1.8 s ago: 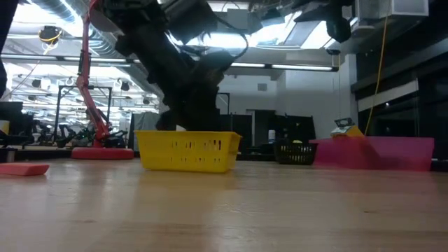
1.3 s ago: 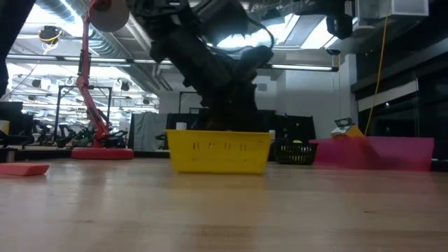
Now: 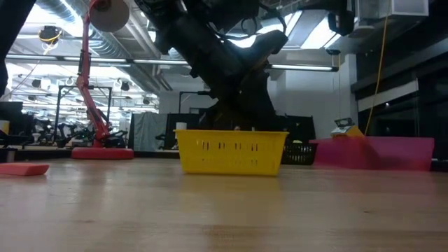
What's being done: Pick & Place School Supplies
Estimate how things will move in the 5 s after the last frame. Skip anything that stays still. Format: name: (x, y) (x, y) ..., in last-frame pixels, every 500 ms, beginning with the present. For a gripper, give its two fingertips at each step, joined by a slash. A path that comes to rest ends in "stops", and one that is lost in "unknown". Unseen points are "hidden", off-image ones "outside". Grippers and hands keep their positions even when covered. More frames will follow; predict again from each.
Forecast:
pink eraser: (22, 169) (22, 169) (22, 169) (22, 169) (22, 169) (22, 169) (33, 164) (108, 137) (206, 117) (248, 162) (259, 167)
robot's left gripper: (276, 131)/(278, 129) (232, 52)/(234, 49) (84, 34)/(61, 23) (26, 102)/outside (38, 139)/(7, 139) (50, 162)/(20, 165) (40, 175)/(24, 177) (133, 134)/(127, 135) (219, 105)/(216, 106) (246, 102)/(245, 100) (144, 88)/(142, 71)
robot's right gripper: outside/(296, 6) outside outside outside outside outside outside outside outside outside outside

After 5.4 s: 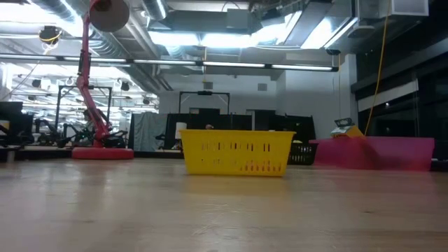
pink eraser: hidden hidden hidden hidden hidden hidden hidden (137, 142) (209, 125) (223, 113) (230, 127)
robot's left gripper: outside outside outside outside outside outside outside (127, 148)/(137, 144) (200, 130)/(206, 127) (217, 116)/(222, 113) (223, 116)/(231, 111)

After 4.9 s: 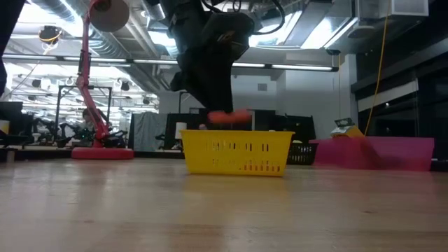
pink eraser: (230, 117) (230, 166) stops
robot's left gripper: (222, 116)/(229, 112) (239, 91)/(250, 81) outside outside outside outside outside outside outside outside outside
robot's right gripper: outside outside outside outside outside outside outside outside outside (370, 101)/(367, 106) (255, 92)/(256, 95)

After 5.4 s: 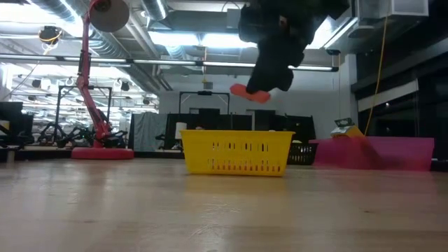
pink eraser: (250, 93) (230, 158) (218, 155) stops
robot's right gripper: (248, 88)/(249, 95) (249, 86)/(250, 94) outside outside outside outside outside outside outside outside outside/(388, 131)

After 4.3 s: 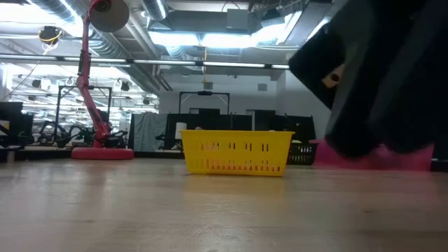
pink eraser: hidden hidden hidden hidden (427, 249) (308, 127) (250, 100) (238, 141) (235, 162) stops
robot's left gripper: outside outside outside outside outside outside (142, 9)/outside (116, 28)/(128, 20) (105, 37)/(119, 31) (154, 33)/(158, 19) (143, 51)/(142, 44)
robot's right gripper: (366, 115)/(331, 127) outside outside/(429, 193) outside outside (306, 122)/(292, 122) (245, 89)/(243, 89) (240, 109)/(237, 110) (261, 100)/(255, 106) (313, 32)/(308, 48) outside/(330, 10)

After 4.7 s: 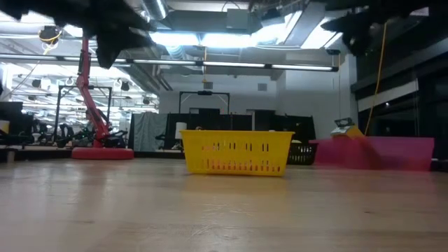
robot's left gripper: (157, 41)/(157, 29) (134, 56)/(133, 50) (124, 76)/(121, 72) (120, 71)/(116, 66) (116, 60)/(115, 58) (103, 34)/(100, 30) stops
robot's right gripper: (323, 8)/(319, 26) outside/(332, 10) outside outside outside outside outside outside/(370, 4) (376, 40)/(360, 50) (371, 59)/(356, 66) (372, 56)/(358, 70)

